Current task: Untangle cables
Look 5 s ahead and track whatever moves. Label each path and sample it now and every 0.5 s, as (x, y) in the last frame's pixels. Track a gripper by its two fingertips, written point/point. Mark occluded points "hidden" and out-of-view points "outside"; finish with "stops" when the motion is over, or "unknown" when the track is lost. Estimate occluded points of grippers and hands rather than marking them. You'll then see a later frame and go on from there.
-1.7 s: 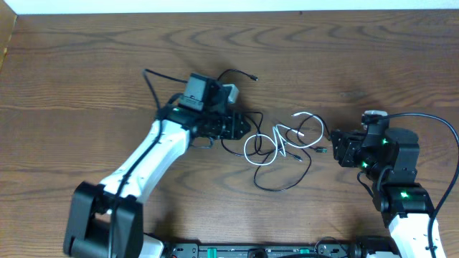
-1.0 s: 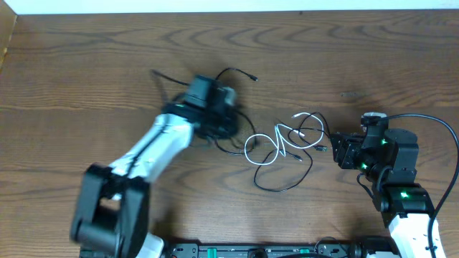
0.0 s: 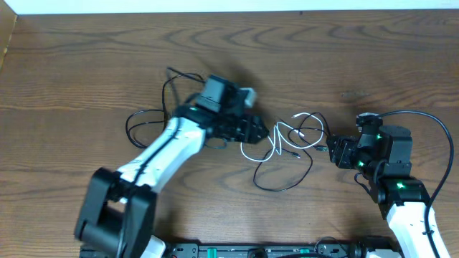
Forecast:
thin black cable: (296, 151) (291, 147) (261, 122) (237, 123) (255, 140) (258, 140) (262, 138) (266, 136) (257, 132) (232, 124) (223, 124)
white cable: (281, 138) (268, 126) (244, 97) (249, 104) (283, 124) (284, 126) (281, 126) (277, 127) (261, 120) (223, 116) (199, 121)
robot's left gripper: (252, 130)/(268, 133) (275, 145)/(275, 145) (236, 83)/(237, 83) (258, 103)/(259, 103) (295, 125)/(296, 126) (297, 127)/(298, 127) (297, 134)/(297, 134) (249, 126)/(250, 126) (211, 107)/(212, 107) (148, 94)/(148, 94) (120, 95)/(121, 94)
robot's right gripper: (328, 138)/(346, 140) (328, 138)/(346, 140) (329, 136)/(346, 138) (316, 130)/(334, 128) (289, 148)/(304, 133) (288, 139)/(302, 120) (303, 131)/(303, 131) (334, 135)/(334, 135) (344, 142)/(344, 142) (347, 143)/(347, 143) (349, 143)/(352, 144)

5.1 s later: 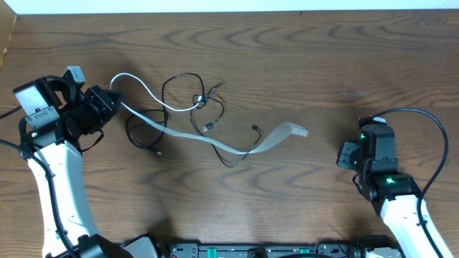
thin black cable: (222, 124) (219, 128) (217, 131) (214, 135) (224, 138) (230, 137) (230, 138) (227, 139) stops
white cable: (195, 122) (211, 119) (227, 116) (243, 113) (259, 101) (281, 107) (285, 117) (257, 132) (228, 130) (223, 130) (223, 130)
robot's left gripper: (121, 95)/(122, 94) (147, 92)/(148, 91) (231, 94)/(232, 94) (272, 70)/(273, 71) (290, 69)/(290, 69) (330, 100)/(331, 101) (332, 102)/(332, 103) (272, 83)/(275, 84) (217, 98)/(230, 98) (191, 106)/(208, 105) (191, 106)/(208, 105)
robot's right gripper: (348, 143)/(355, 145) (343, 141)/(359, 145) (315, 127)/(340, 127) (273, 138)/(294, 113) (257, 142)/(276, 108) (253, 138)/(272, 103) (253, 124)/(254, 122) (257, 141)/(257, 141) (258, 142)/(258, 141) (263, 149)/(269, 142) (264, 149)/(271, 143)

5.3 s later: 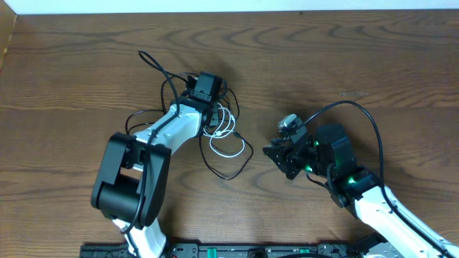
thin black cable: (225, 137) (225, 137) (225, 137) (225, 137) (225, 137) (225, 137) (227, 138) (235, 138) (246, 131) (260, 129) (266, 130)
white cable: (223, 130) (223, 130) (223, 129) (223, 129) (223, 129) (223, 129) (224, 129) (238, 131) (235, 138) stops
robot's left gripper: (193, 114)/(210, 113) (212, 111)/(213, 111) (207, 104)/(220, 105) (200, 100)/(215, 101) (202, 84)/(219, 86) (202, 83)/(219, 85) (211, 91)/(225, 93) (230, 99)/(231, 99) (251, 92)/(252, 93) (273, 83)/(274, 84) (275, 81)/(275, 82)
robot's right gripper: (264, 149)/(271, 143) (265, 149)/(271, 143) (266, 148)/(273, 142) (266, 148)/(274, 141) (266, 148)/(274, 141) (266, 148)/(274, 141) (266, 148)/(274, 141) (267, 147)/(276, 140) (272, 128)/(295, 114) (271, 123)/(296, 109) (280, 117)/(281, 116)

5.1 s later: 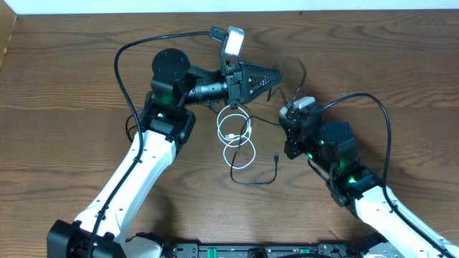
thin black cable: (267, 130) (263, 145) (298, 133) (360, 125) (415, 123) (435, 123) (431, 119) (427, 119) (426, 124) (424, 131) (424, 128)
robot's left gripper: (275, 81)/(276, 83) (259, 98)/(268, 103) (213, 115)/(229, 115) (206, 121)/(222, 122) stops
robot's right gripper: (281, 119)/(281, 119) (295, 140)/(295, 140) (324, 118)/(324, 118) (414, 77)/(414, 77) outside outside outside (444, 123)/(450, 127) (417, 98)/(446, 118) (413, 95)/(430, 107) (428, 100)/(436, 115)

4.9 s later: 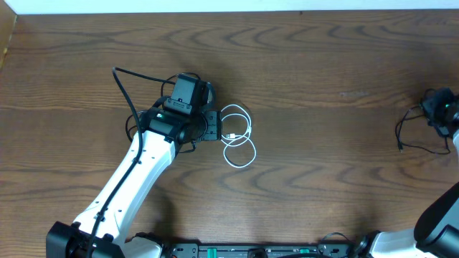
thin black cable: (424, 129) (423, 126) (425, 39) (411, 75) (402, 97) stops
white cable: (236, 135) (236, 135) (236, 135) (236, 135) (236, 135) (236, 135) (236, 135) (237, 133) (250, 116) (263, 99) (340, 105)
robot's right gripper: (429, 98)/(439, 113) (423, 96)/(423, 96) outside outside (415, 82)/(432, 97) (319, 101)/(337, 102) (253, 125)/(265, 115) (245, 117)/(245, 117) (256, 75)/(256, 75) (275, 67)/(275, 67) (368, 47)/(368, 47)

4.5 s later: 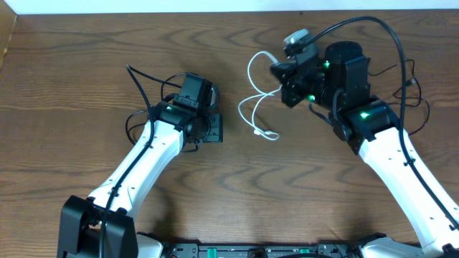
thick black cable: (161, 113) (161, 113) (161, 113) (161, 113) (161, 113) (162, 113) (162, 112) (163, 111) (164, 104) (235, 104) (272, 115)
white cable: (263, 99) (340, 105) (417, 110) (410, 122) (407, 129) stops
robot's left gripper: (205, 129)/(223, 130) (205, 130)/(223, 130) (205, 130)/(223, 130) (202, 130)/(220, 130) (142, 119)/(161, 112) (151, 127)/(165, 113) (151, 122)/(163, 109) (152, 112)/(160, 103) (158, 109)/(158, 108) (251, 126)/(252, 127) (260, 113)/(261, 114)
robot's right gripper: (275, 67)/(275, 67) (368, 47)/(368, 47) outside (411, 60)/(432, 68) (343, 85)/(361, 89) (325, 89)/(343, 90) (325, 91)/(343, 93) (325, 93)/(343, 95) (325, 93)/(343, 95) (325, 95)/(344, 97) (320, 106)/(340, 108)

